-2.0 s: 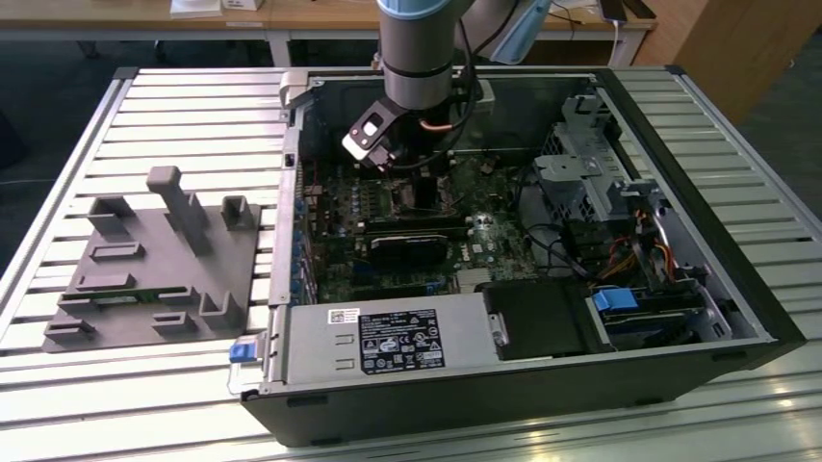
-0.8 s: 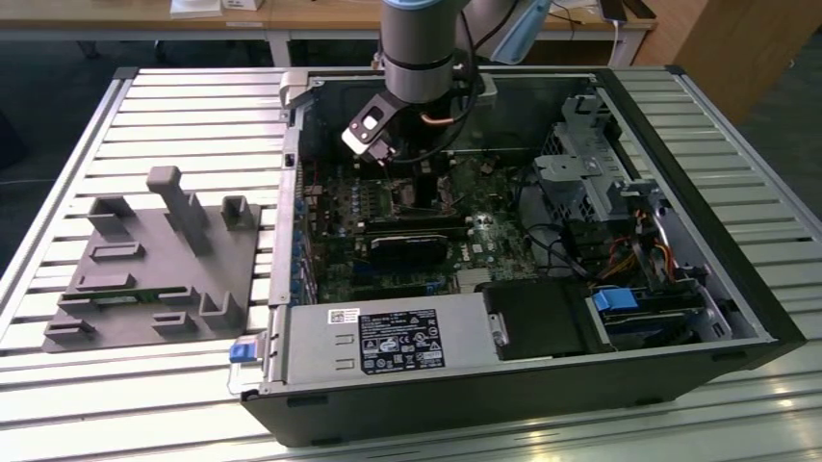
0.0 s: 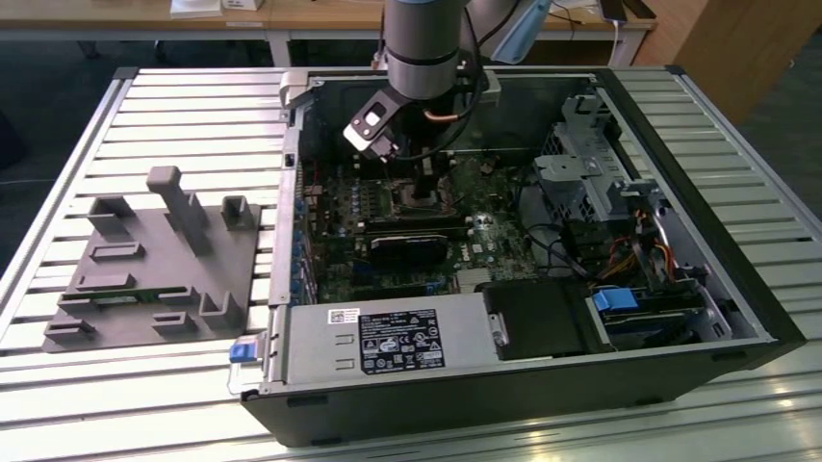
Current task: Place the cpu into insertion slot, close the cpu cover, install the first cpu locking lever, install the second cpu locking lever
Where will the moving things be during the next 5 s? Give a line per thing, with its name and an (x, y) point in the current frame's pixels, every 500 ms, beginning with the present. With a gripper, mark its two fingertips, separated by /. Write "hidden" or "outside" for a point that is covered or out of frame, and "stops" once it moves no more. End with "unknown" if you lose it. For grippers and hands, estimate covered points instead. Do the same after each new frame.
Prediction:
gripper: (422, 206)/(418, 184) (421, 203)/(419, 191) (421, 199)/(420, 196) (420, 197)/(420, 197) (420, 197)/(420, 196) (420, 196)/(420, 196) (421, 196)/(420, 195) (421, 194)/(421, 193) (421, 190)/(421, 190) (422, 185)/(422, 185) (422, 181)/(422, 181)

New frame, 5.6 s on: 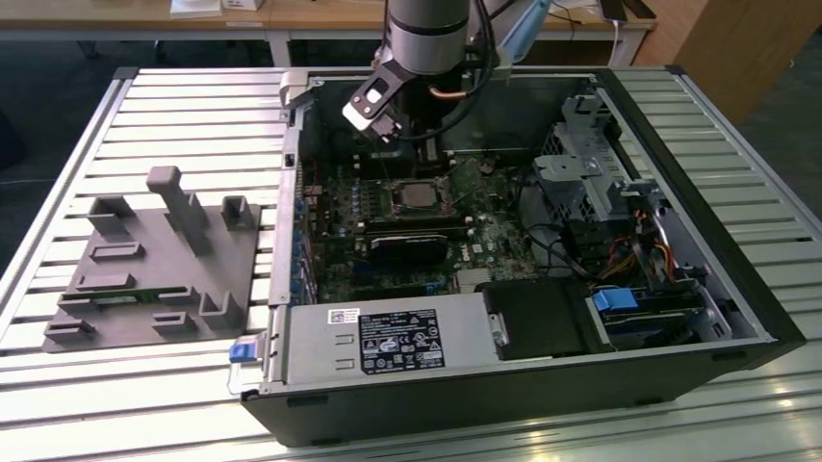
gripper: (423, 184)/(423, 184) (424, 186)/(424, 185) (426, 181)/(426, 181) (427, 176)/(427, 175) (434, 175)/(434, 175) (438, 175)/(438, 175) (443, 175)/(443, 175) (446, 174)/(446, 174) (450, 174)/(450, 174) (454, 174)/(454, 173) (457, 174)/(457, 173)

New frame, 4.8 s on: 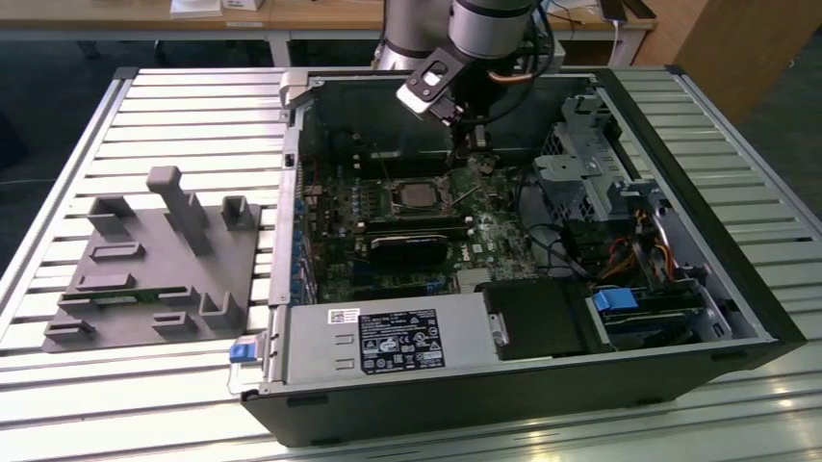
gripper: (456, 174)/(456, 173) (458, 174)/(458, 174) (462, 174)/(462, 174) (466, 174)/(466, 174) (470, 174)/(470, 173) (473, 173)/(473, 173) (475, 173)/(475, 172) (479, 173)/(479, 172) (483, 172)/(483, 172) stops

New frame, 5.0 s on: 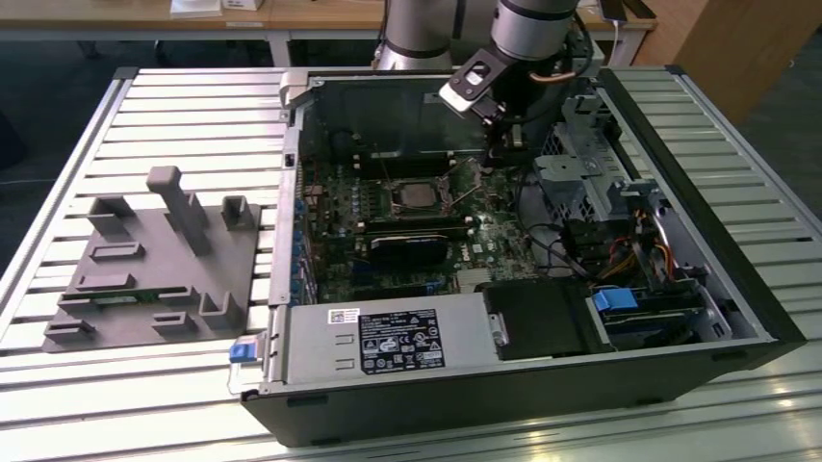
gripper: (488, 172)/(488, 172) (489, 173)/(489, 173) (490, 174)/(490, 174) (489, 177)/(489, 176) (487, 178)/(487, 178) (481, 179)/(481, 178) (477, 179)/(477, 179) (473, 179)/(473, 179) stops

